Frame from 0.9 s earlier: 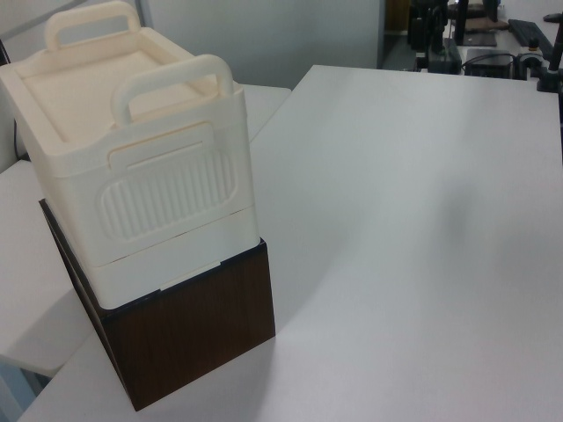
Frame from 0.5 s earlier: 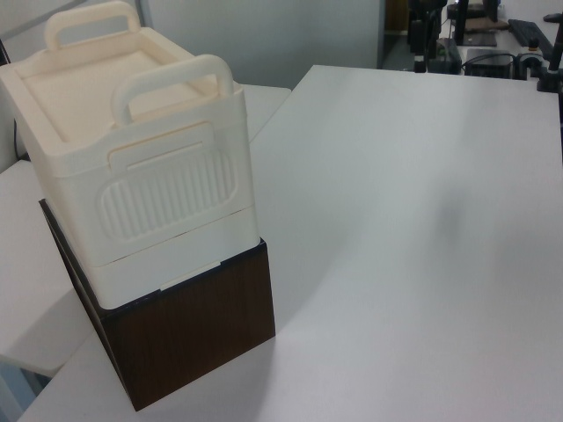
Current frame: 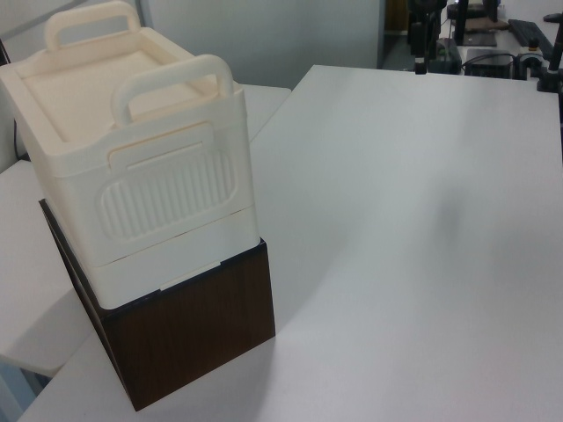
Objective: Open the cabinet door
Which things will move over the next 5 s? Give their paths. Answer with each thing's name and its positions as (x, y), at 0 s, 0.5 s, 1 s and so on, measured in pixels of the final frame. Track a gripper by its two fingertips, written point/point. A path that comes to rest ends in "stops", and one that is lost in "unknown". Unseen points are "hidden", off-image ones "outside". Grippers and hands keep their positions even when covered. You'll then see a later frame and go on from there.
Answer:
gripper: (431, 60)/(421, 75) (400, 72)/(399, 86) (329, 88)/(340, 107) (271, 123)/(288, 150) (252, 127)/(263, 147) (243, 131)/(251, 147) (244, 140)/(252, 154) (242, 142)/(248, 153) (239, 145)/(243, 151) (251, 142)/(254, 146) (286, 122)/(292, 127)

